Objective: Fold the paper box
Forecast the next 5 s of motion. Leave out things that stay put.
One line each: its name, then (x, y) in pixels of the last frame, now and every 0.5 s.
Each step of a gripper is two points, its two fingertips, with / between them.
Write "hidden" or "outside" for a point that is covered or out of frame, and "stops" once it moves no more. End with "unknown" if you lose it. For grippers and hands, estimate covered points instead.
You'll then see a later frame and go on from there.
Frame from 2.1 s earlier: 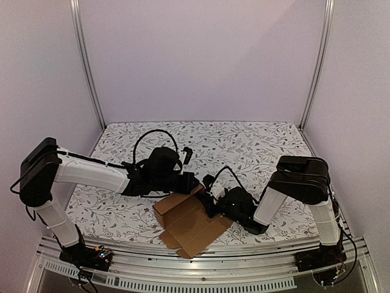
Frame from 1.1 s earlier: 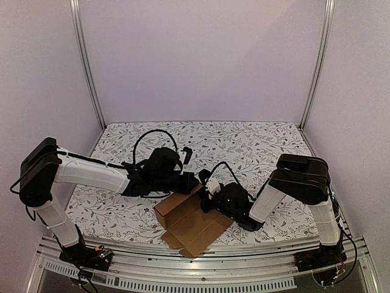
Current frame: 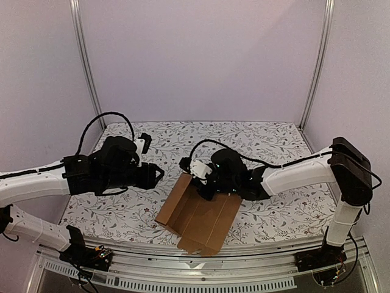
brown cardboard box: (200, 213) (231, 192) (234, 202) (236, 210) (236, 208) (236, 205) (234, 206) stops
robot's left gripper: (152, 172)/(163, 174) (137, 178)/(147, 180) (139, 182)/(149, 185) (140, 183)/(150, 186) (139, 183)/(151, 186) (138, 182)/(150, 185) (138, 183)/(152, 186) (143, 182)/(161, 189) (187, 170)/(203, 181) (212, 178)/(221, 186) (214, 189)/(220, 195)
robot's right gripper: (189, 180)/(190, 180) (212, 169)/(212, 169) (228, 187)/(228, 186) (230, 195)/(228, 188) (228, 188)/(227, 175) (225, 191)/(224, 166) (210, 176)/(211, 151) (213, 155)/(224, 130) (246, 159)/(266, 138) (268, 164)/(291, 146) (267, 166)/(290, 149)

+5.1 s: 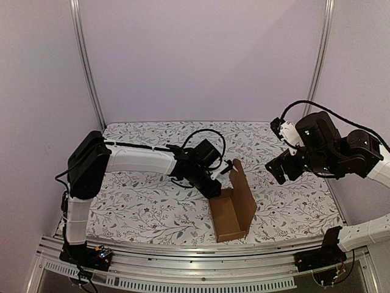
brown cardboard box: (233, 206) (231, 195) (214, 184) (207, 183) (206, 183) (206, 183) (206, 183) (205, 183) (205, 185) (204, 189) (204, 190)
robot's left gripper: (215, 190)/(219, 195) (214, 192)/(214, 192) (186, 192)/(186, 192) (179, 195)/(180, 195) (176, 196)/(183, 197) (173, 190)/(184, 191) (157, 180)/(172, 182) (146, 172)/(163, 177) (150, 172)/(166, 179) (160, 169)/(170, 175) (165, 178)/(171, 182)
robot's right gripper: (267, 166)/(289, 149) (266, 164)/(289, 148) (249, 161)/(273, 145) (237, 181)/(257, 165) (234, 180)/(248, 167) (232, 180)/(242, 170) (234, 176)/(238, 172) (236, 176)/(236, 176) (237, 179)/(237, 179) (236, 183)/(236, 183) (236, 183)/(236, 183)

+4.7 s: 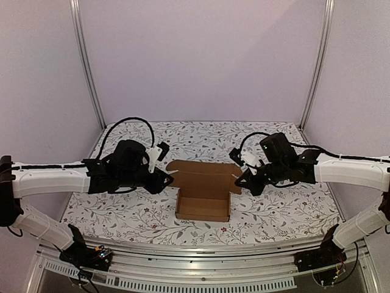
brown cardboard box: (204, 190) (204, 191) (204, 192) (203, 191) (201, 188) (200, 184) (200, 185) (204, 193) (205, 199) (206, 205) (208, 206)
robot's left gripper: (164, 174)/(172, 179) (166, 179)/(171, 182) (169, 179)/(170, 181) (170, 180)/(170, 180) (172, 177)/(172, 177) (174, 181)/(174, 181) (174, 181)/(174, 181) (179, 190)/(179, 190) (181, 194)/(181, 194) (181, 205)/(181, 205) (182, 206)/(182, 206)
robot's right gripper: (236, 184)/(236, 184) (237, 184)/(237, 184) (237, 186)/(237, 186) (235, 187)/(235, 187) (231, 180)/(231, 180) (224, 175)/(224, 175) (223, 174)/(223, 174) (228, 184)/(228, 184) (228, 188)/(228, 188) (229, 196)/(229, 196) (231, 204)/(232, 204)

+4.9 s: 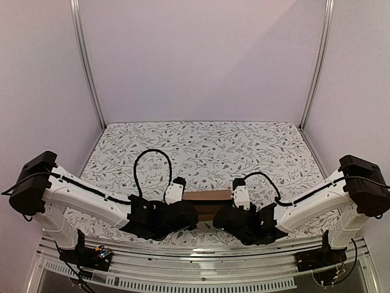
brown cardboard box: (207, 206) (213, 205) (218, 205) (219, 204) (220, 203) (221, 203) (220, 207) (215, 216) (214, 217) stops
robot's left gripper: (181, 206)/(181, 206) (187, 204)/(187, 204) (190, 202)/(190, 202) (191, 201)/(191, 201) (192, 201)/(192, 201) (192, 201)/(192, 201) (189, 201)/(195, 203) (182, 204)/(195, 207) (181, 207)/(194, 210) (174, 212)/(187, 216) (162, 214)/(170, 217)
robot's right gripper: (230, 202)/(231, 202) (228, 204)/(237, 203) (226, 207)/(247, 204) (236, 214)/(257, 204) (240, 184)/(250, 178) (219, 182)/(219, 182) (212, 192)/(212, 192) (214, 196)/(214, 196) (218, 196)/(218, 196) (220, 189)/(220, 189) (208, 199)/(208, 199)

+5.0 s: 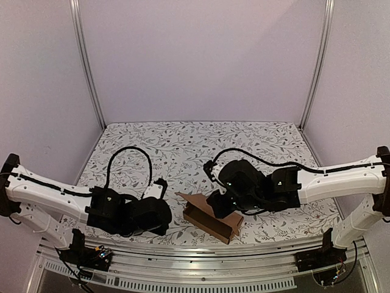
brown cardboard box: (212, 217) (207, 222) (207, 223) (207, 222) (209, 223) (210, 223) (208, 221) (200, 219) (196, 219) stops
robot's left gripper: (162, 214)/(170, 216) (151, 211)/(159, 213) (162, 207)/(171, 210) (181, 197)/(189, 200) (190, 205)/(197, 208) (191, 208)/(196, 210) (183, 210)/(188, 211) (173, 211)/(181, 211) (160, 207)/(173, 206) (160, 220)/(172, 217) (167, 222)/(179, 215)
robot's right gripper: (208, 201)/(208, 201) (206, 220)/(206, 220) (206, 219)/(206, 219) (222, 210)/(229, 207) (237, 225)/(256, 220) (229, 221)/(246, 224) (230, 220)/(240, 224) (226, 214)/(228, 215) (223, 212)/(223, 212) (222, 212)/(222, 212) (226, 214)/(226, 214)

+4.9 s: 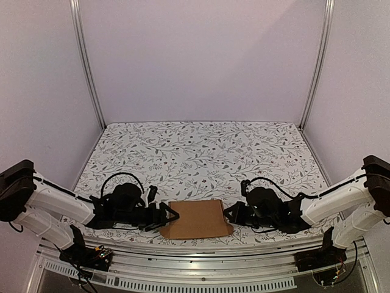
brown cardboard box: (197, 219) (198, 220) (198, 219) (192, 213) (179, 202) (171, 209) (167, 218) (166, 221) (165, 223) (167, 221) (177, 209)
robot's left gripper: (166, 222)/(178, 216) (174, 222)/(184, 215) (176, 220)/(181, 215) (171, 210)/(175, 205) (155, 200)/(157, 194) (147, 208)/(148, 202) (146, 215)/(145, 208) (145, 218)/(144, 211) (144, 219)/(144, 212) (142, 215)/(140, 206) (129, 190)/(129, 185)
robot's right gripper: (225, 214)/(225, 214) (227, 214)/(227, 214) (228, 215)/(228, 215) (236, 217)/(244, 217) (238, 208)/(249, 190) (226, 233)/(226, 197) (209, 232)/(203, 209) (201, 230)/(196, 213) (199, 228)/(195, 217) (199, 227)/(196, 216) (211, 223)/(212, 208)

